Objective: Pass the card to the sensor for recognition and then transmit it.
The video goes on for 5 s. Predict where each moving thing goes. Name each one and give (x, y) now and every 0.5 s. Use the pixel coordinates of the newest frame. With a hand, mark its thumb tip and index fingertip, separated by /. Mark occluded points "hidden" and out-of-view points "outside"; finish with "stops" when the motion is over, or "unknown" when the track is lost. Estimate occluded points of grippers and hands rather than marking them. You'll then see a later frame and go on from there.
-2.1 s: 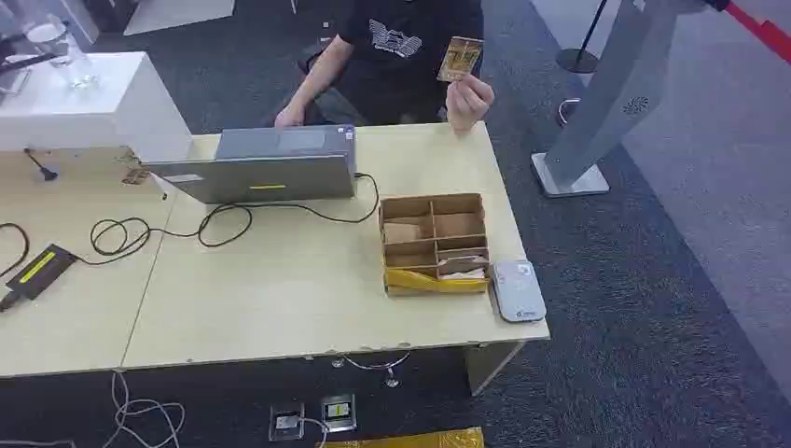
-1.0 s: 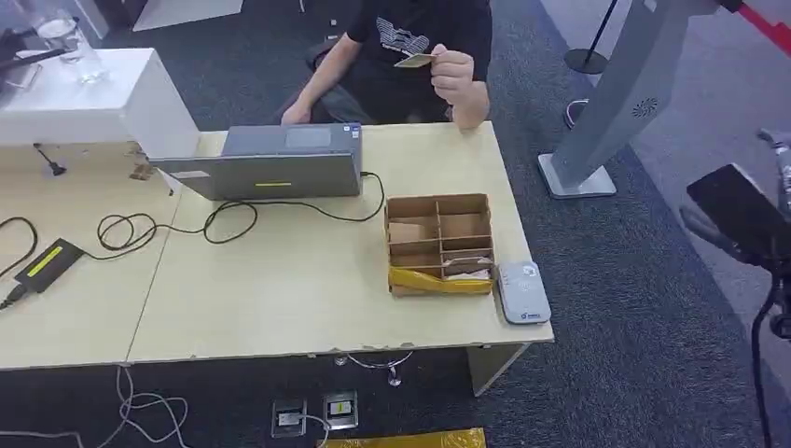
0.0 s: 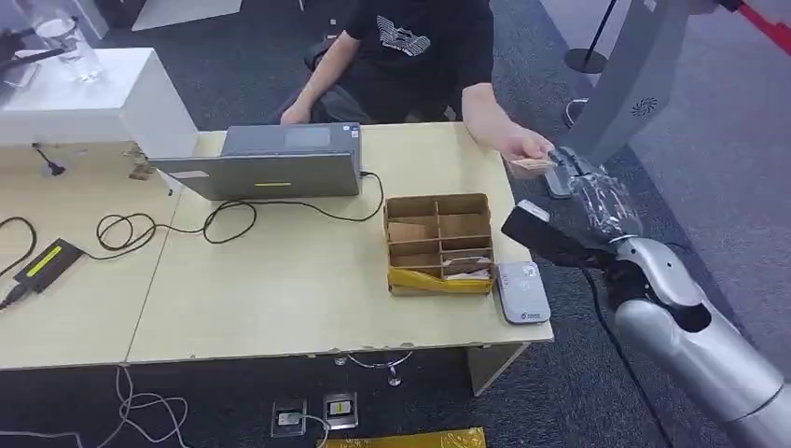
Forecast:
gold printed card: (531, 163) (520, 203) (515, 222) hidden hidden hidden hidden hidden hidden hidden hidden
human hand on the right: (525, 156)/(545, 160) (520, 188)/(535, 192) (517, 209)/(529, 212) (493, 121)/(491, 132) (431, 77)/(422, 92) (372, 97)/(366, 110) (374, 114)/(369, 123) (374, 114)/(369, 123) (373, 113)/(368, 123) (372, 112)/(366, 123) (377, 106)/(371, 115)
five-fingered robot hand: (544, 215)/(551, 153) (520, 228)/(530, 171) (515, 230)/(520, 212) (519, 243)/(522, 231) (525, 259)/(529, 248) (534, 272)/(537, 263) (533, 278)/(536, 269) (532, 278)/(536, 269) (529, 270)/(532, 260) (525, 262)/(528, 250) (517, 248)/(520, 235)

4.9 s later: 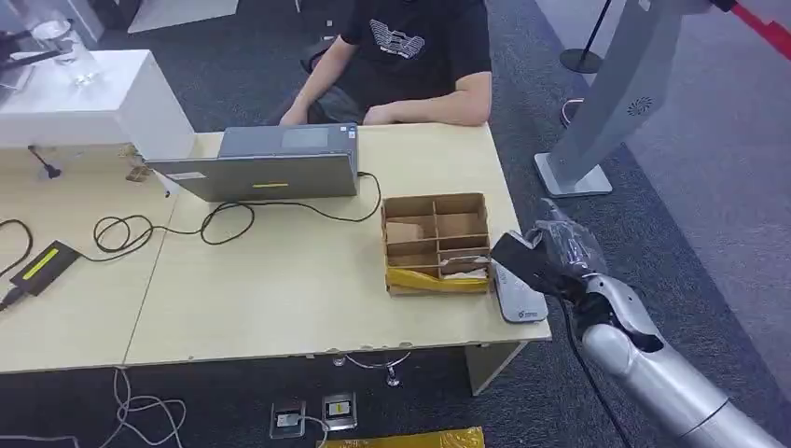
gold printed card: hidden hidden (457, 210) (457, 214) (443, 193) (399, 118) (403, 144) (400, 153) stops
human hand on the right: (371, 111)/(365, 123) (403, 87)/(399, 83) (414, 140)/(426, 160) (418, 176)/(437, 205) (428, 168)/(438, 185) (398, 113)/(395, 109) (401, 142)/(399, 147) (394, 151)/(393, 160) (383, 149)/(386, 157) (381, 149)/(386, 159) (383, 150)/(388, 163)
five-fingered robot hand: (523, 255)/(525, 243) (495, 219)/(497, 206) (461, 218)/(461, 204) (456, 222)/(456, 207) (455, 225)/(457, 199) (457, 233)/(470, 174) (453, 242)/(468, 188) (447, 252)/(458, 199) (447, 262)/(456, 210) (452, 268)/(461, 226) (456, 272)/(464, 245)

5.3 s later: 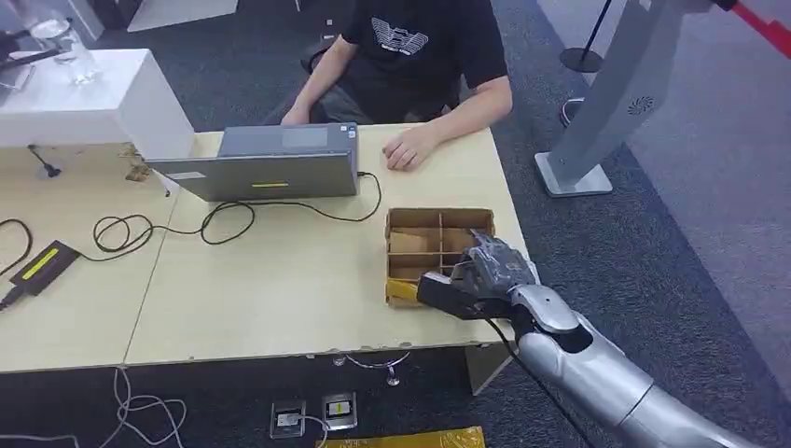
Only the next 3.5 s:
thin beige card: (465, 269) (466, 266) (472, 187) (484, 145) (495, 144) (506, 150) (505, 157) (425, 126)
human hand on the right: (384, 151)/(389, 166) (384, 152)/(389, 167) (384, 150)/(389, 166) (391, 141)/(389, 158) (433, 139)/(430, 160) (482, 140)/(482, 166) (496, 148)/(498, 169) (428, 121)/(431, 130)
five-fingered robot hand: (459, 275)/(466, 256) (460, 273)/(464, 257) (475, 192)/(471, 176) (490, 154)/(480, 139) (502, 153)/(496, 139) (513, 158)/(513, 144) (514, 164)/(516, 152) (504, 181)/(532, 151)

